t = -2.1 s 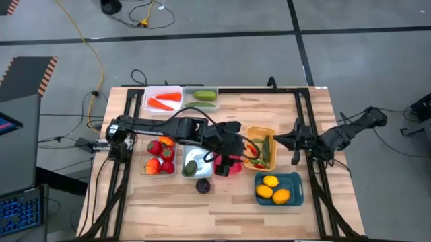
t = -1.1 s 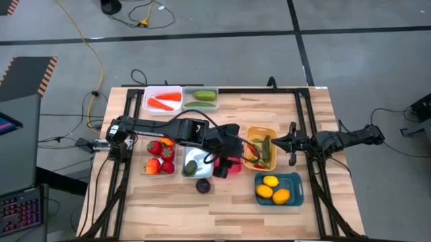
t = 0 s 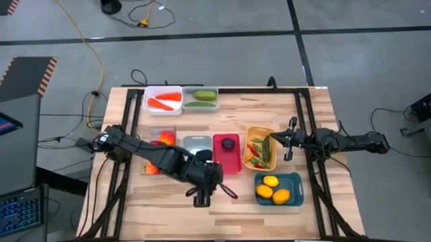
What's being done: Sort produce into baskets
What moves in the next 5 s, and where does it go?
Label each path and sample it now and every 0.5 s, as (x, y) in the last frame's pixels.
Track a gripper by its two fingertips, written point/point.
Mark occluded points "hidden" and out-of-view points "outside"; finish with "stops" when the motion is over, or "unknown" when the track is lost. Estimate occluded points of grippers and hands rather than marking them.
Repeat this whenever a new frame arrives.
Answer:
robot's left gripper: (216, 176)/(216, 187) (206, 187)/(211, 195) (201, 181)/(210, 186) (196, 185)/(212, 191) (192, 188)/(210, 191) (194, 187)/(211, 190) (195, 184)/(212, 187) (195, 184)/(210, 187) (195, 187)/(207, 188) (205, 181)/(218, 184) (224, 160)/(235, 167)

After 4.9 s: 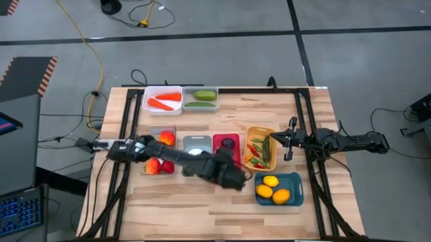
robot's left gripper: (220, 161)/(232, 167) (221, 156)/(235, 168) (218, 143)/(229, 160) (192, 114)/(201, 134) (169, 123)/(170, 125) (169, 134)/(169, 134) (171, 131)/(171, 131) (166, 132)/(166, 132) (166, 135)/(166, 135) (169, 138)/(169, 138) (170, 139)/(170, 139)

